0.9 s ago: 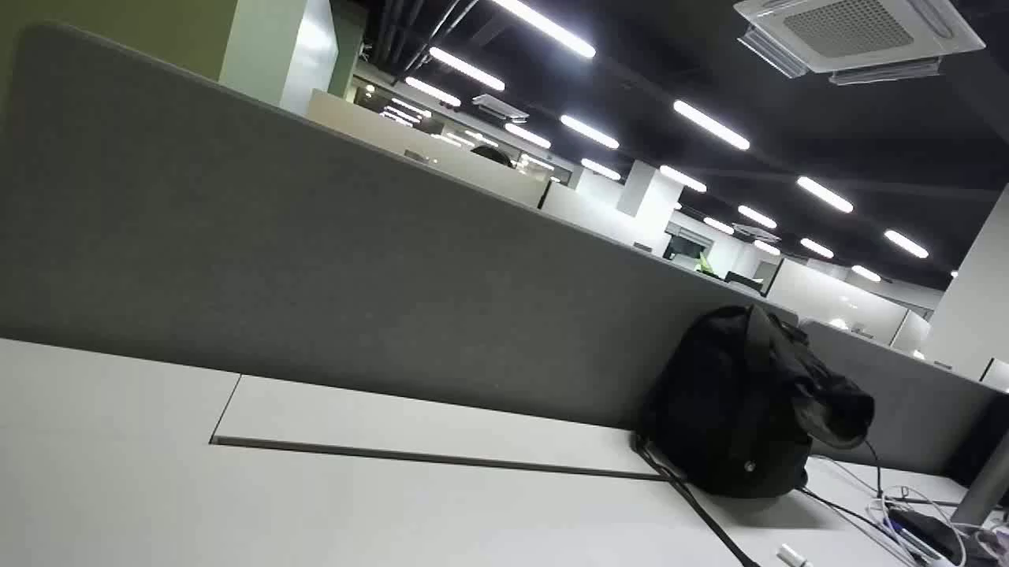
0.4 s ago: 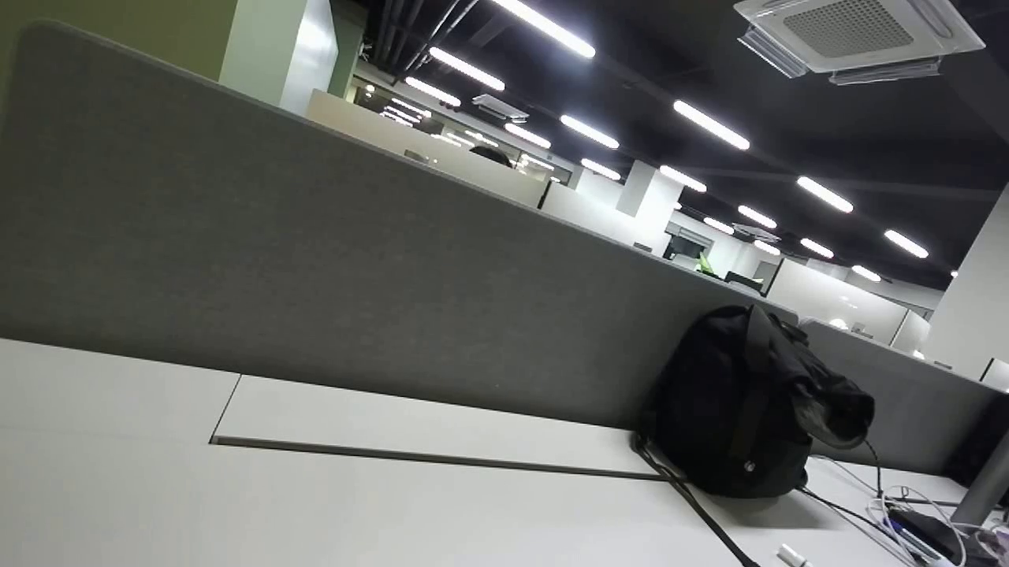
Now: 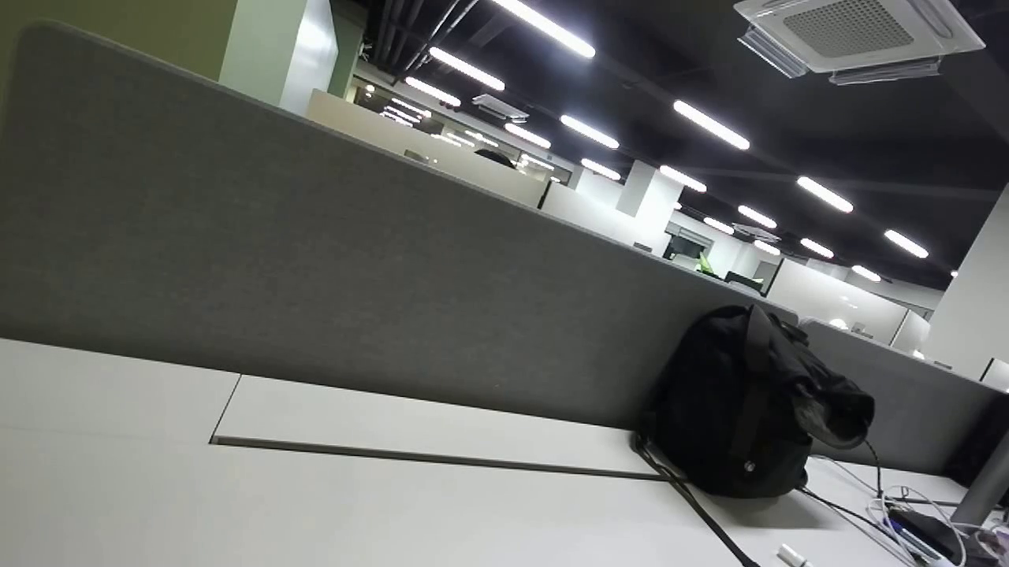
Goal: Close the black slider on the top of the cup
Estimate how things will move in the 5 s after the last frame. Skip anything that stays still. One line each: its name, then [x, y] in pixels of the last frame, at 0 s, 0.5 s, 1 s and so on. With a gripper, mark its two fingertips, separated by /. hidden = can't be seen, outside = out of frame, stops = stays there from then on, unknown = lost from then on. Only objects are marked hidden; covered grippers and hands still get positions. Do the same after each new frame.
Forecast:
gripper: outside outside outside outside outside outside [955, 551]/[955, 552] outside outside outside outside

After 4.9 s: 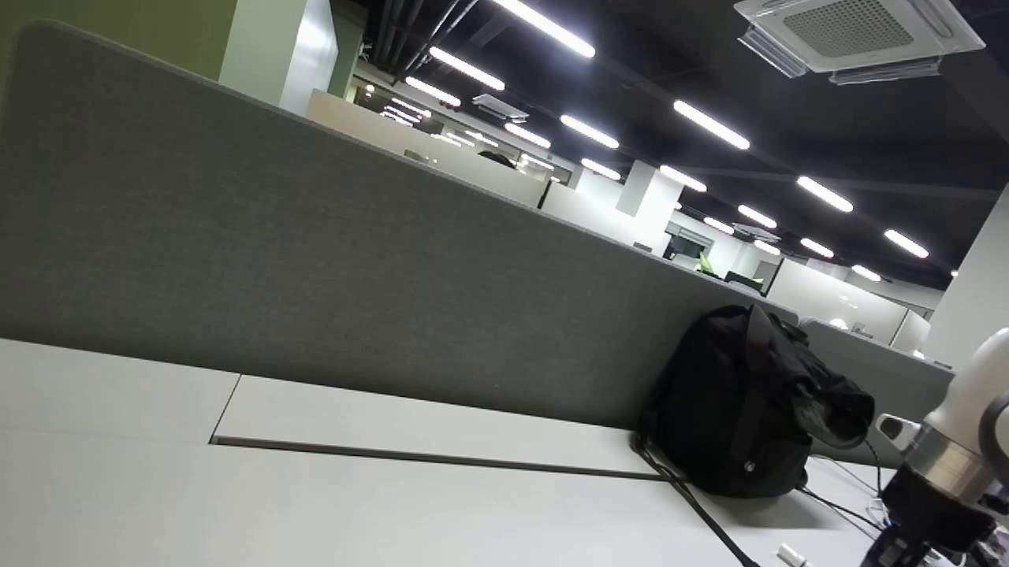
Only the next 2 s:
gripper: outside outside outside outside [927, 498]/[916, 497]

